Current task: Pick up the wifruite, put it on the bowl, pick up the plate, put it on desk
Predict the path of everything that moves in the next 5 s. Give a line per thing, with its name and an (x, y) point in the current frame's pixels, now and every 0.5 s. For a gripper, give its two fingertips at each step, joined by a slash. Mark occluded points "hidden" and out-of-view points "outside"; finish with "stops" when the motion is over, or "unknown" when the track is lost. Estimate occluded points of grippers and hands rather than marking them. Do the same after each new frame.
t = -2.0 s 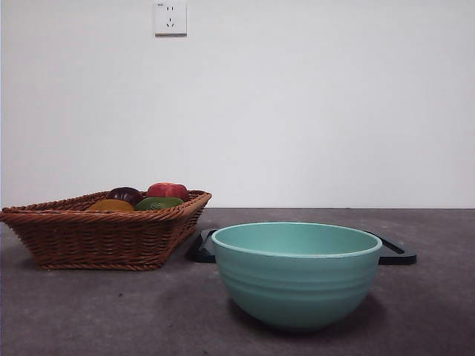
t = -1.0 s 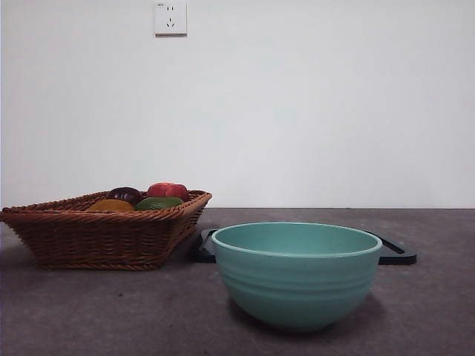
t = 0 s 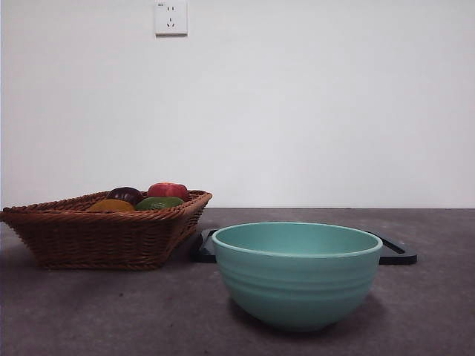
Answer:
brown kiwi fruit: (110, 213) (110, 213) (110, 213) (108, 214) (176, 42) (285, 162) (302, 251) (305, 267) stops
left gripper: outside (64, 77)/(124, 49) (85, 177)/(142, 170) (87, 229)/(126, 225) (149, 59)/(204, 42) (254, 176)/(317, 176) (277, 261)/(331, 273) (256, 229)/(320, 240) (153, 72)/(202, 70) outside outside

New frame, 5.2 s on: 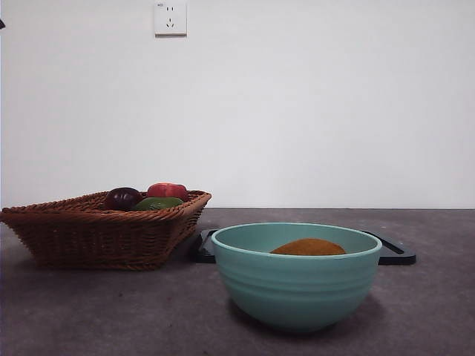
brown kiwi fruit: (308, 269) (308, 269) (308, 269) (306, 268) (303, 266) hidden (293, 212) (295, 217) (297, 222) hidden hidden
teal bowl: (297, 275) (297, 275) (297, 275) (295, 273) (281, 236) (278, 177) (286, 196) (287, 218) (290, 224) stops
right gripper: outside (391, 111)/(439, 151) (356, 193)/(391, 211) (331, 237)/(350, 242) (321, 214)/(328, 216) (316, 160)/(322, 162) (318, 183)/(323, 184) (317, 206)/(323, 206) (318, 212)/(326, 212) (318, 200)/(334, 201) (334, 126)/(355, 131)

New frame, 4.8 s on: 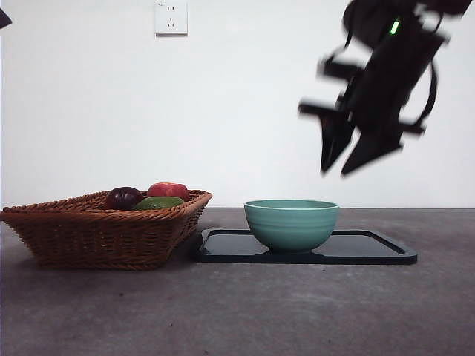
left gripper: outside outside outside outside outside outside outside (189, 62)/(228, 19) (235, 123)/(275, 101) (271, 189)/(309, 182) (280, 222)/(314, 223)
right gripper: (323, 174)/(342, 176) (349, 68)/(371, 76) (399, 6)/(422, 22) outside outside outside outside outside outside outside outside

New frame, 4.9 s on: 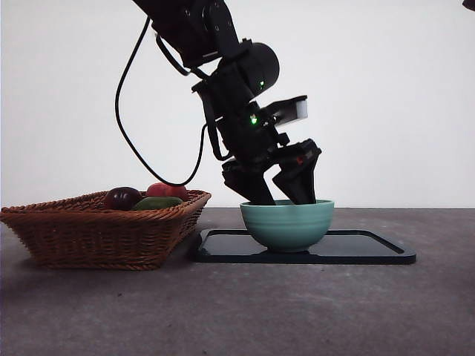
brown kiwi fruit: hidden hidden hidden hidden hidden (77, 39) (100, 181) (102, 215) (105, 219) stops
left gripper: (281, 221)/(315, 221) (280, 228)/(310, 230) (283, 228)/(308, 230) outside outside (53, 35)/(94, 27) (82, 180)/(118, 174) (78, 218)/(120, 214) (84, 136)/(137, 116) outside outside

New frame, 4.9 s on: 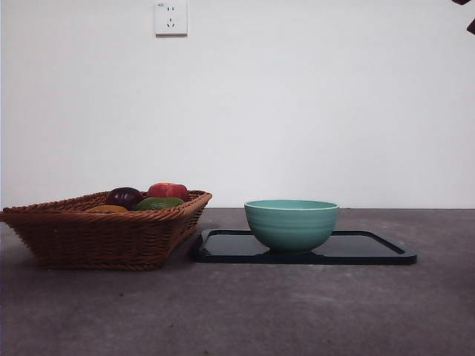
teal bowl: (292, 225) (292, 225) (292, 225) (292, 225) (292, 225) (292, 225) (292, 225) (291, 223) (297, 177) (316, 87) (339, 73)
right gripper: outside outside (395, 0)/(440, 32) (344, 55)/(386, 72) (321, 141)/(360, 149) (313, 195)/(351, 201) (317, 215)/(342, 220) (322, 214)/(333, 216) (330, 170)/(336, 171) (352, 80)/(359, 83) (378, 60)/(390, 64)

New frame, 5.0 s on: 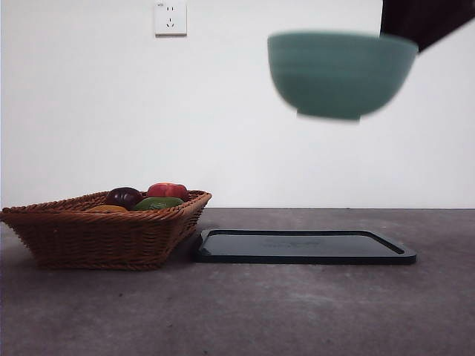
teal bowl: (340, 75) (305, 197) (286, 274) (283, 275) stops
right gripper: (379, 62)/(391, 65) (343, 182)/(353, 185) (330, 254)/(341, 254) (339, 133)/(361, 145) (345, 41)/(377, 63) outside outside outside outside outside outside

